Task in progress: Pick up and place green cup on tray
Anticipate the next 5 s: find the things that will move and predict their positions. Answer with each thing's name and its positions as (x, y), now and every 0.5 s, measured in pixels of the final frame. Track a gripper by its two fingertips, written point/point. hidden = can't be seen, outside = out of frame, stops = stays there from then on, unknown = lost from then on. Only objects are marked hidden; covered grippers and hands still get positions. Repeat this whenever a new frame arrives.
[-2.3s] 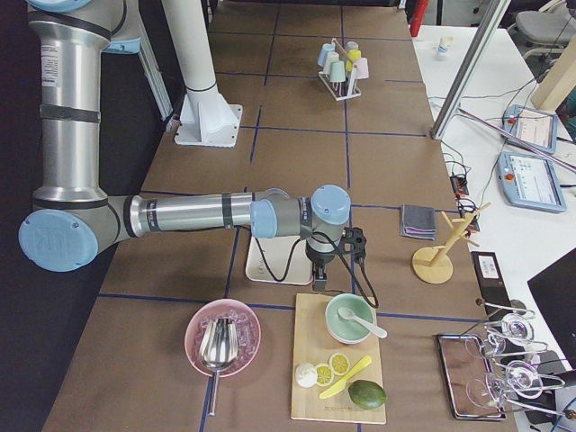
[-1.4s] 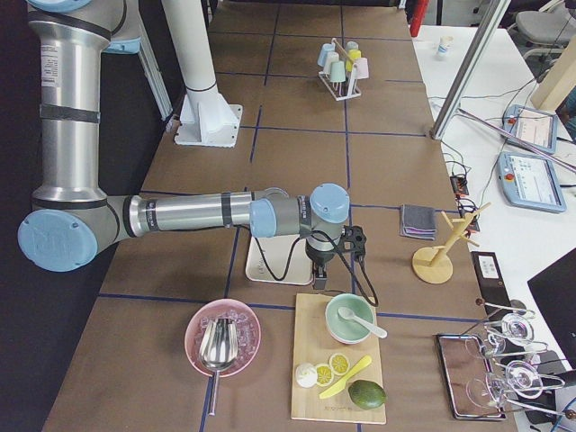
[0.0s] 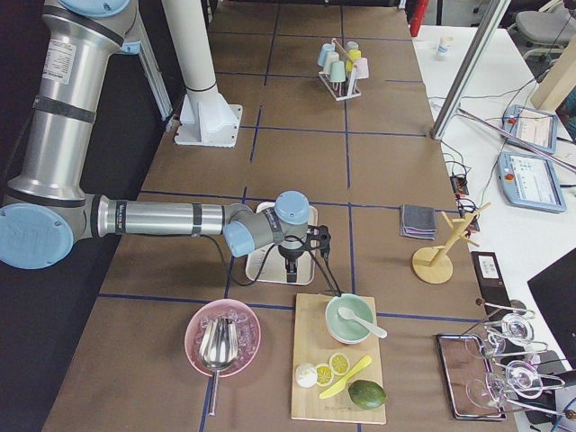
cream rectangular tray: (284, 242) (284, 242) (284, 242) (284, 242) (285, 241) (286, 236) (287, 225) (296, 190) (304, 154) (311, 125) (306, 127)
robot's right gripper: (291, 252)/(292, 278) (279, 263)/(277, 287) (276, 269)/(273, 291) (275, 275)/(272, 291) (274, 280)/(273, 287) (275, 278)/(275, 279) (281, 257)/(281, 259) (299, 210)/(299, 211) (304, 167)/(303, 168) (302, 149)/(302, 150) (296, 147)/(296, 148)

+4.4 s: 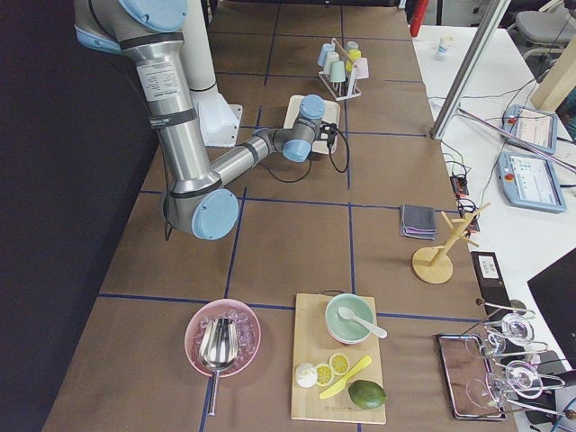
cream rectangular tray: (311, 124) (307, 126) (302, 128) stops
robot's left gripper: (327, 1)/(324, 7) (327, 2)/(324, 8) (328, 3)/(324, 9) (334, 11)/(328, 16) (338, 14)/(330, 20) (334, 27)/(323, 35) (327, 46)/(310, 56) (329, 62)/(311, 70) (337, 72)/(319, 76) stops
robot's right gripper: (303, 150)/(303, 151) (297, 147)/(297, 148) (295, 148)/(294, 149) (297, 142)/(296, 153) (302, 137)/(300, 156) (304, 144)/(300, 164) (304, 149)/(299, 169) (307, 163)/(304, 185) (305, 185)/(304, 208) (303, 189)/(302, 212) (302, 189)/(301, 213)

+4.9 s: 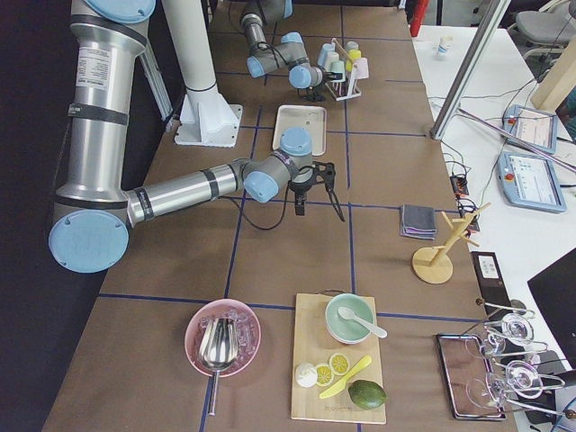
green cup: (337, 71) (337, 71) (337, 71) (337, 71) (337, 71) (337, 71) (339, 68) (342, 64) (343, 61) (340, 63) (337, 65)
robot's left gripper: (339, 74)/(321, 74) (340, 75)/(322, 74) (342, 74)/(325, 74) (344, 74)/(327, 74) (346, 73)/(329, 73) (346, 73)/(329, 73) (345, 73)/(330, 73) (346, 71)/(334, 71) (349, 61)/(337, 60) (346, 49)/(335, 49) (345, 47)/(333, 51)

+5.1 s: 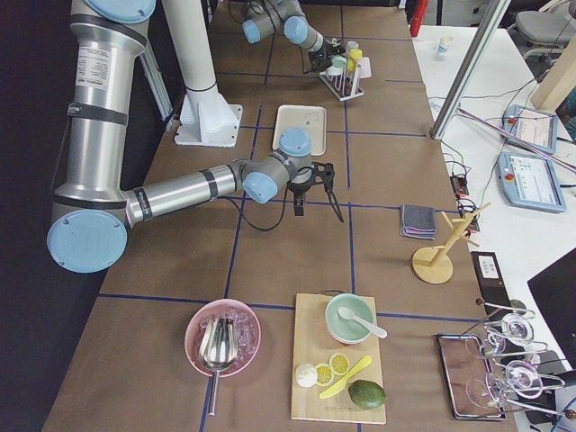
green cup: (337, 66) (333, 79) (329, 92) (322, 102) (315, 109) (311, 113) (309, 115) (307, 118) (309, 122) stops
robot's left gripper: (344, 53)/(332, 59) (342, 75)/(331, 85) (338, 87)/(329, 96) (330, 99)/(320, 105) (322, 106)/(312, 111) (318, 109)/(308, 114) (315, 110)/(305, 116) (315, 112)/(304, 118) (315, 111)/(303, 118) (315, 109)/(301, 118) (316, 97)/(301, 107)

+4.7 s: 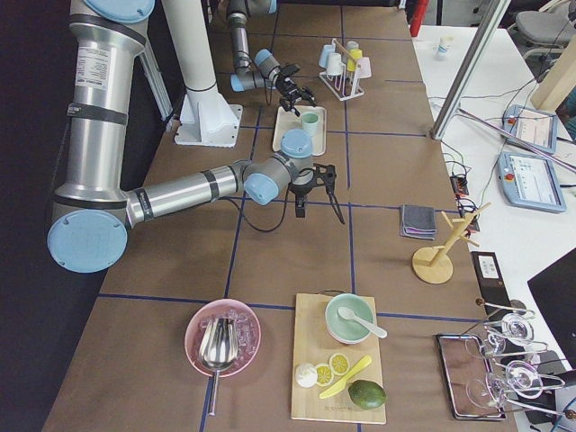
robot's left gripper: (315, 105)/(301, 114) (321, 91)/(306, 101) (362, 66)/(349, 79) (383, 30)/(374, 42) (363, 8)/(360, 19) outside/(337, 1) outside outside outside outside outside
robot's right gripper: (303, 192)/(302, 215) (304, 193)/(302, 216) (309, 198)/(306, 223) (309, 211)/(307, 236) (309, 225)/(306, 251) (301, 245)/(300, 274) (297, 253)/(295, 282) (297, 257)/(295, 286) (297, 262)/(296, 291) stops

